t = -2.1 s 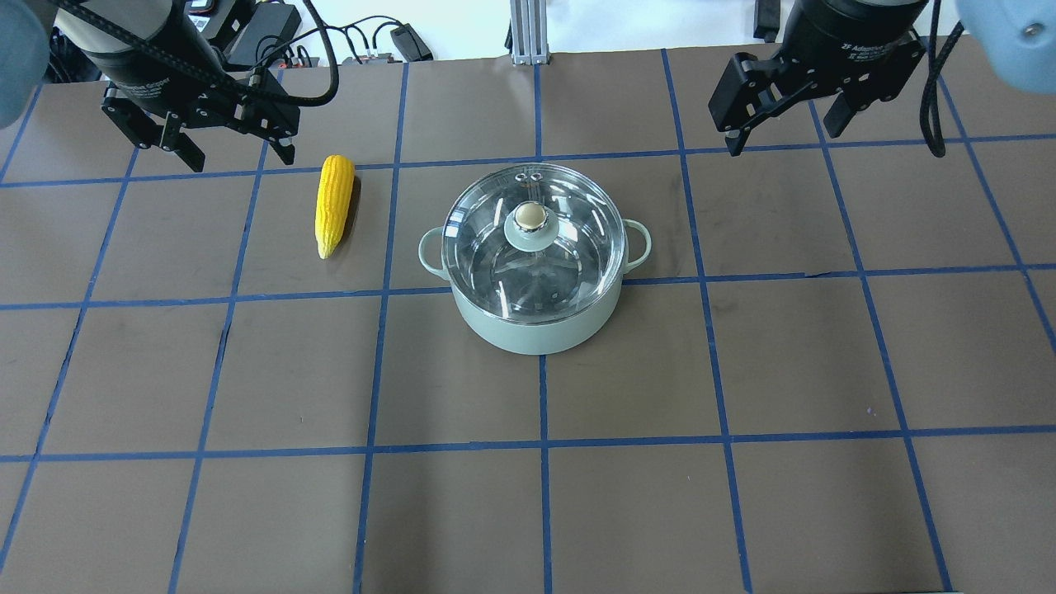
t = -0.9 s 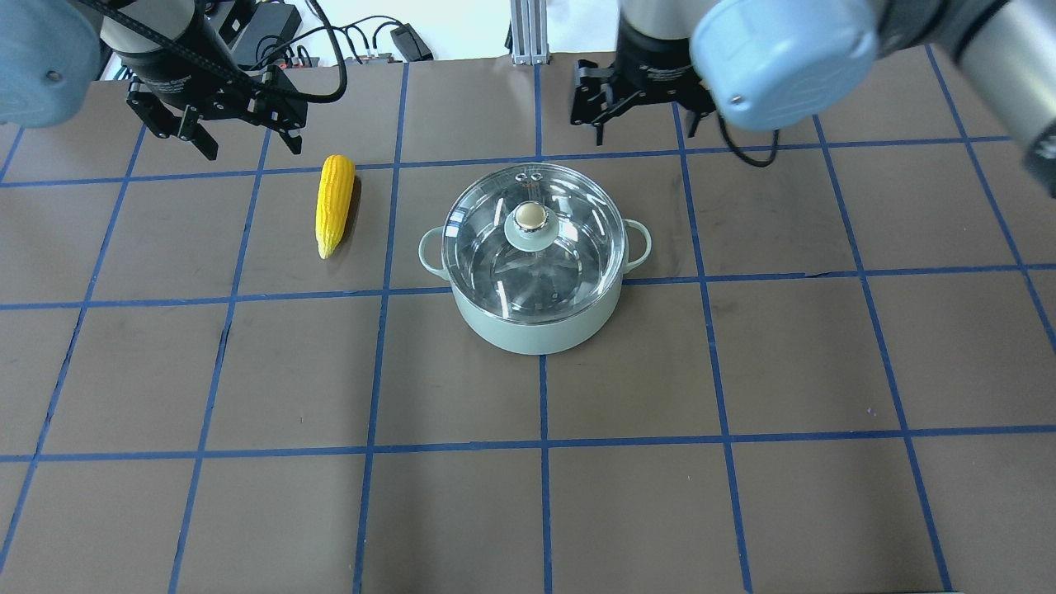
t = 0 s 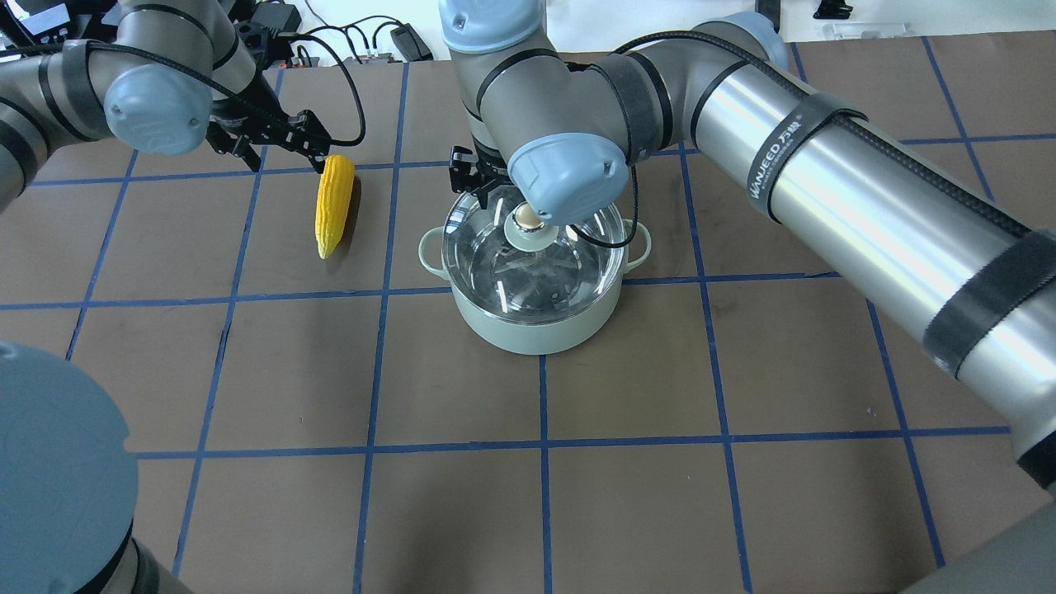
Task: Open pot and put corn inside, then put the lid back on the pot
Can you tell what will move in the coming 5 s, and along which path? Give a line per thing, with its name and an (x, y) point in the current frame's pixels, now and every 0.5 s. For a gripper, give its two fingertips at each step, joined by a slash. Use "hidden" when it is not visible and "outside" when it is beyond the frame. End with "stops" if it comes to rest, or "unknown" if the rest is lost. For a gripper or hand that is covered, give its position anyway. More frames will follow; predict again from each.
glass pot lid: (533, 243) (533, 243) (530, 244) (526, 246) (598, 209) (855, 167) (904, 169) (903, 172) stops
yellow corn cob: (333, 206) (333, 206) (333, 206) (333, 206) (325, 203) (315, 172) (379, 147) (469, 199) (521, 229) (523, 261) (524, 265)
robot's left gripper: (261, 166)/(320, 167) (284, 185)/(337, 186) (295, 195)/(346, 195) (301, 206)/(351, 205) (315, 207)/(340, 206) (301, 178)/(327, 175) (374, 145)/(397, 142) (488, 179)/(512, 175) (514, 249)/(536, 246) (513, 269)/(535, 266) (514, 272)/(537, 269)
robot's right gripper: (489, 203)/(557, 207) (491, 213)/(557, 217) (509, 223)/(544, 224) (507, 215)/(543, 218) (614, 163)/(655, 165) (833, 136)/(877, 133) (886, 137)/(931, 133) (886, 140)/(930, 137) stops

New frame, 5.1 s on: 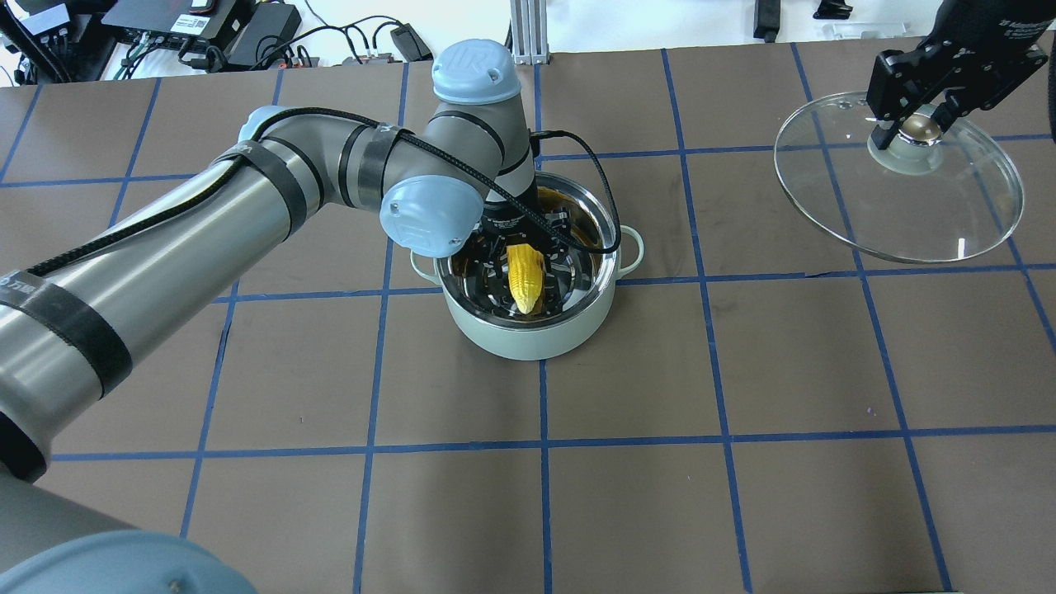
glass pot lid: (899, 177) (894, 177) (788, 180) (634, 191) (535, 220) (521, 244) stops
robot's left gripper: (506, 272)/(542, 268) (452, 240)/(518, 228) (315, 155)/(390, 147) (238, 117)/(322, 107) (221, 110)/(309, 99) (223, 108)/(309, 110) (235, 141)/(318, 147) (238, 152)/(321, 153) stops
robot's right gripper: (881, 146)/(925, 143) (878, 146)/(922, 143) (788, 145)/(834, 145) (618, 153)/(659, 156) (507, 186)/(544, 192) (501, 218)/(538, 223) (502, 221)/(538, 225) stops

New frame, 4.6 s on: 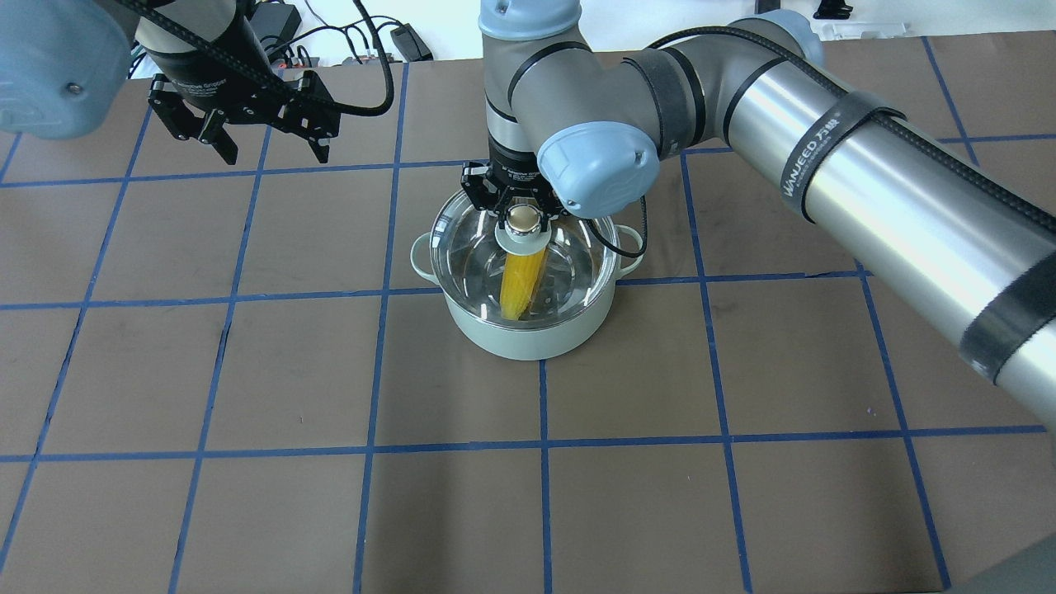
robot's right gripper: (506, 225)/(542, 228) (509, 224)/(545, 227) (505, 219)/(547, 222) (524, 183)/(581, 187) (683, 143)/(758, 136) (741, 132)/(826, 122) (707, 132)/(795, 120) (699, 135)/(789, 123) stops

